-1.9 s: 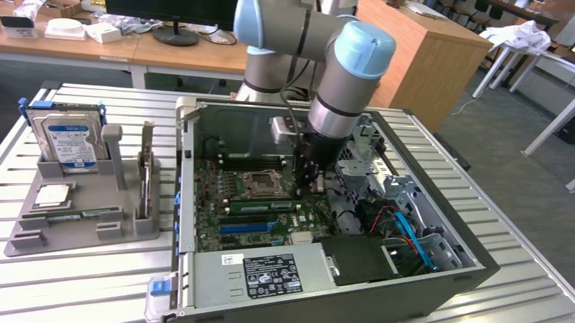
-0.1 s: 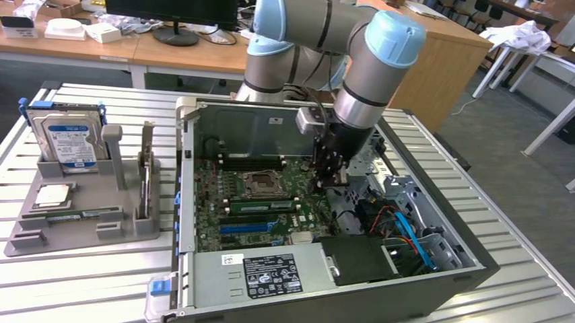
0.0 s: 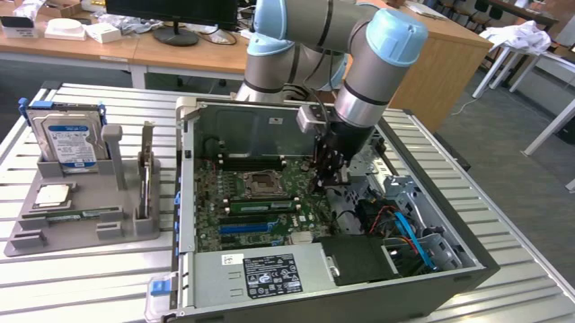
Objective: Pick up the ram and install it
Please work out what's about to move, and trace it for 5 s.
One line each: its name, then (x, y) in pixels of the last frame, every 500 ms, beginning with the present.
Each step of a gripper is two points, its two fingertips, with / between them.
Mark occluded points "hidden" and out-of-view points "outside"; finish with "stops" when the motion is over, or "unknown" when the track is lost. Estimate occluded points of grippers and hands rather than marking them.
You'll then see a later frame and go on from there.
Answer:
gripper: (316, 191)/(316, 191) (318, 187)/(318, 187) (318, 187)/(318, 187) (315, 187)/(315, 187) (307, 191)/(307, 191) (301, 194)/(301, 194) (299, 197)/(299, 197) (296, 199)/(296, 199) (294, 202)/(294, 202) (294, 203)/(294, 203) (295, 198)/(296, 198)

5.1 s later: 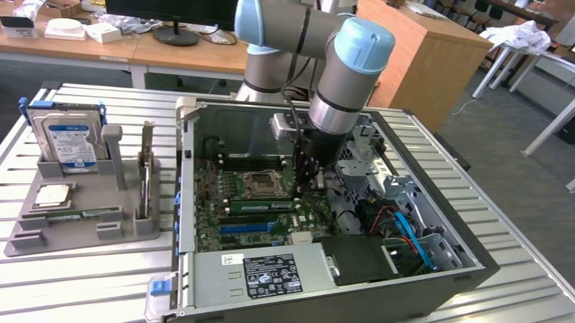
gripper: (295, 198)/(295, 198) (285, 198)/(285, 198) (273, 198)/(273, 199) (261, 200)/(261, 200) (249, 203)/(249, 203) (240, 205)/(240, 205) (240, 205)/(240, 205) (240, 205)/(240, 205) (241, 201)/(241, 201) (251, 200)/(251, 200) (262, 200)/(262, 200)

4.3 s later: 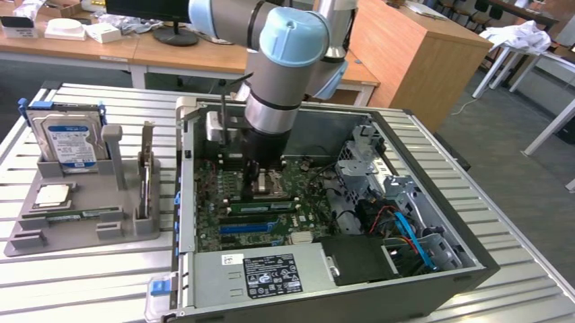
gripper: (246, 201)/(246, 201) (257, 200)/(257, 200) (268, 200)/(268, 200) (277, 200)/(277, 200) (282, 199)/(282, 199) (288, 198)/(289, 198) (294, 198)/(294, 198) (299, 197)/(299, 197) (303, 196)/(303, 196) (307, 194)/(307, 194) (312, 192)/(312, 192)

